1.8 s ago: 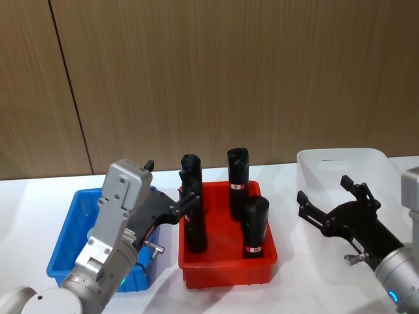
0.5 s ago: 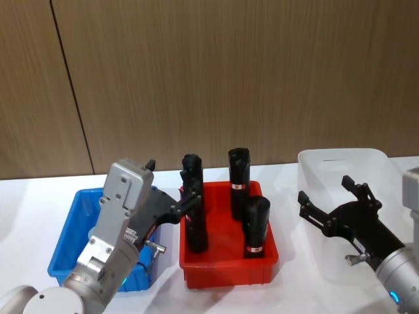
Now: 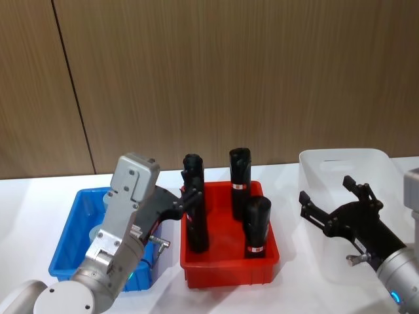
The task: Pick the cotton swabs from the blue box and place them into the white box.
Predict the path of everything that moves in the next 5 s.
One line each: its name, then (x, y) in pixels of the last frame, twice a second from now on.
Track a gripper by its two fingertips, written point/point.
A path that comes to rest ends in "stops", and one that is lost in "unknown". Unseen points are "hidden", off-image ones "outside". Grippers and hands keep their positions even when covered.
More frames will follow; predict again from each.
cotton swab jar with blue lid: (105, 245) hidden (105, 245) (105, 245) (105, 245) (105, 245) (105, 245) (103, 245) (102, 242) (109, 216) (131, 195)
robot's left gripper: (149, 166)/(192, 183) (116, 180)/(161, 191) (86, 205)/(131, 210) (82, 222)/(124, 226) (79, 235)/(120, 238) (76, 239)/(115, 241) (80, 236)/(118, 239) (87, 237)/(117, 239) (87, 235)/(113, 236) (94, 206)/(120, 210) (115, 179)/(141, 187)

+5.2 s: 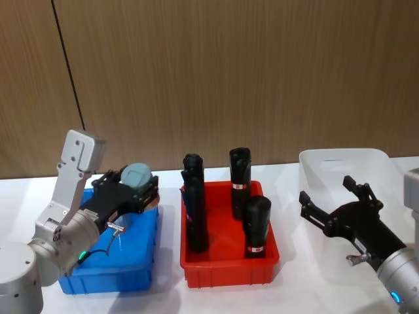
cotton swab jar with blue lid: (140, 187) (172, 186) (201, 198) (209, 210) (213, 217) (215, 216) stops
robot's left gripper: (127, 174)/(152, 183) (158, 170)/(182, 184) (193, 180)/(213, 197) (206, 191)/(225, 210) (206, 197)/(224, 217) (207, 196)/(224, 216) (208, 197)/(224, 218) stops
robot's right gripper: (301, 193)/(343, 178) (301, 193)/(343, 178) (301, 193)/(343, 178) (301, 193)/(343, 178) (301, 193)/(343, 178) (301, 193)/(343, 178) (301, 193)/(343, 178) (295, 196)/(336, 178) (282, 205)/(318, 180) (260, 225)/(289, 192) (240, 241)/(265, 205)

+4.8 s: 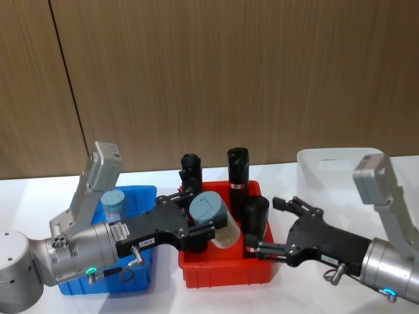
cotton swab jar with blue lid: (215, 219) (215, 219) (216, 219) (216, 219) (214, 219) (213, 219) (212, 218) (231, 210) (270, 195) (311, 179) (335, 192)
robot's right gripper: (247, 236)/(273, 201) (230, 245)/(255, 208) (216, 250)/(240, 211) (207, 246)/(231, 206) (202, 243)/(222, 208) (203, 237)/(218, 211) (201, 235)/(217, 209) (217, 226)/(233, 202) (257, 214)/(274, 193) (299, 190)/(318, 173) (324, 183)/(345, 169)

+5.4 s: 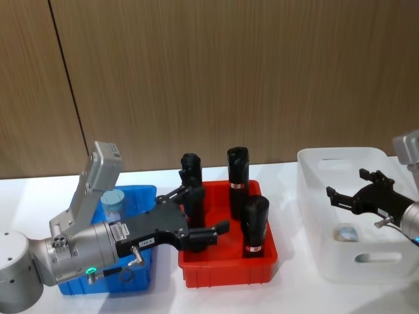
robot's left gripper: (204, 194)/(227, 226) (202, 193)/(227, 224) (194, 187)/(224, 216) (184, 181)/(218, 207) (172, 175)/(209, 199) (157, 169)/(198, 189) (151, 167)/(194, 186) stops
robot's right gripper: (329, 189)/(360, 172) (325, 190)/(357, 173) (311, 194)/(347, 176) (302, 194)/(342, 178) (301, 193)/(343, 178) (301, 193)/(343, 178) (301, 193)/(343, 178) (296, 198)/(337, 182) (281, 213)/(317, 195) (264, 227)/(296, 207) (250, 229)/(280, 208)

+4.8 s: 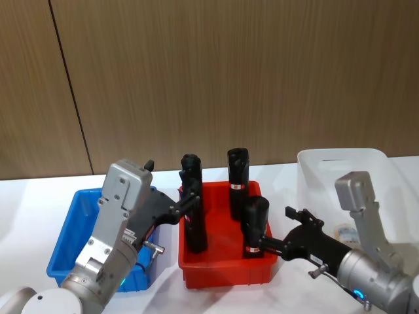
black folded umbrella: (255, 227) (255, 227) (255, 227) (255, 227) (257, 225) (258, 206) (284, 159) (322, 135) (345, 152) (355, 192) (351, 202)
robot's right gripper: (255, 230)/(286, 209) (243, 227)/(273, 205) (234, 222)/(264, 201) (235, 217)/(262, 199) (242, 210)/(259, 199) (246, 184)/(264, 173) (275, 133)/(295, 124) (316, 107)/(338, 99) (334, 122)/(355, 114) (339, 143)/(369, 133) (340, 146)/(377, 135)

